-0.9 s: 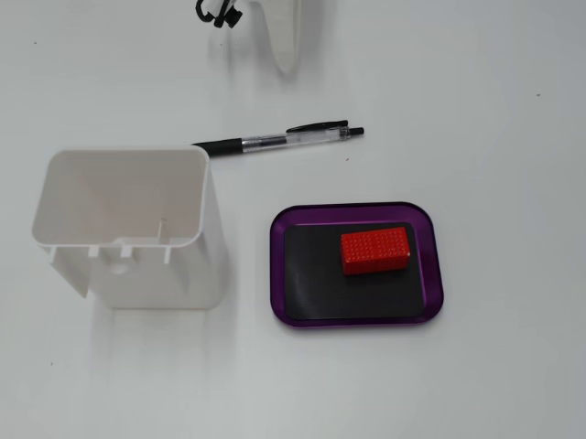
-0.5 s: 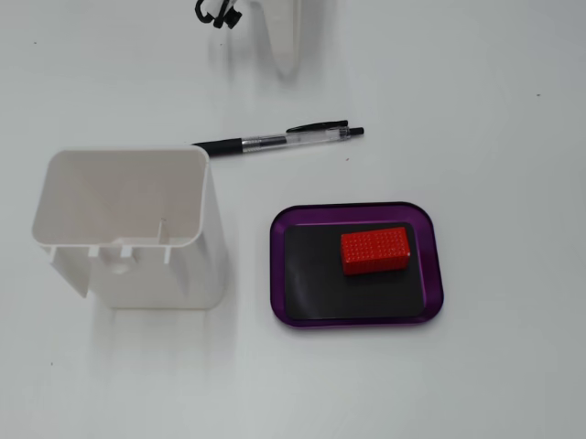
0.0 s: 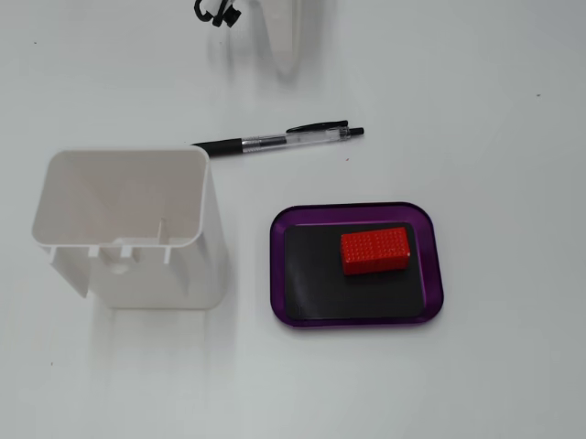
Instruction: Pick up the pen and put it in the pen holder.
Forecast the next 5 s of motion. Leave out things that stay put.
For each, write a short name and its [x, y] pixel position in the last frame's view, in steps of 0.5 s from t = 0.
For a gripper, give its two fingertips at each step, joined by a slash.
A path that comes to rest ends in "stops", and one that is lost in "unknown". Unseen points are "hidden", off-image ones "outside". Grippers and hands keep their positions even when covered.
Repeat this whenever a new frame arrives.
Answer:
black and clear pen: [270, 141] [270, 141] [270, 141] [278, 140] [294, 138] [340, 171] [352, 181] [352, 181] [336, 158] [305, 125] [197, 67]
white robot gripper: [285, 70]/[289, 65] outside [317, 157]/[317, 119] [308, 142]/[309, 112] [302, 114]/[304, 97] [287, 44]/[291, 35] [286, 58]/[290, 43] [305, 177]/[306, 140] [315, 173]/[316, 144] [306, 134]/[309, 120] [185, 69]/[199, 57]

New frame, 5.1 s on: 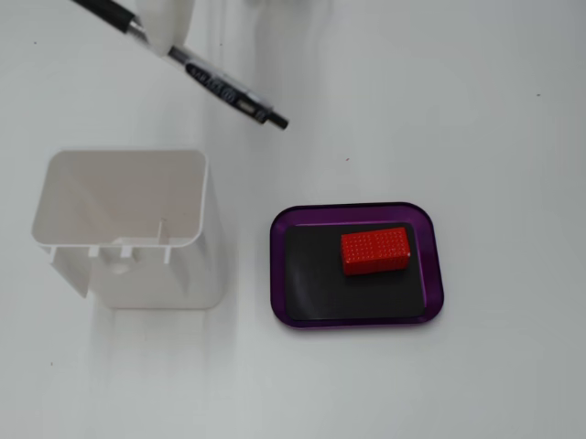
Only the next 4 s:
black and clear pen: [175, 55] [50, 153] [58, 144] [106, 166] [125, 175] stops
white robot gripper: [160, 56]/[178, 45] [35, 158]/[59, 143] [38, 145]/[62, 128] [74, 159]/[102, 127] [89, 164]/[117, 126] outside outside [265, 65]/[270, 58] [267, 82]/[273, 75]

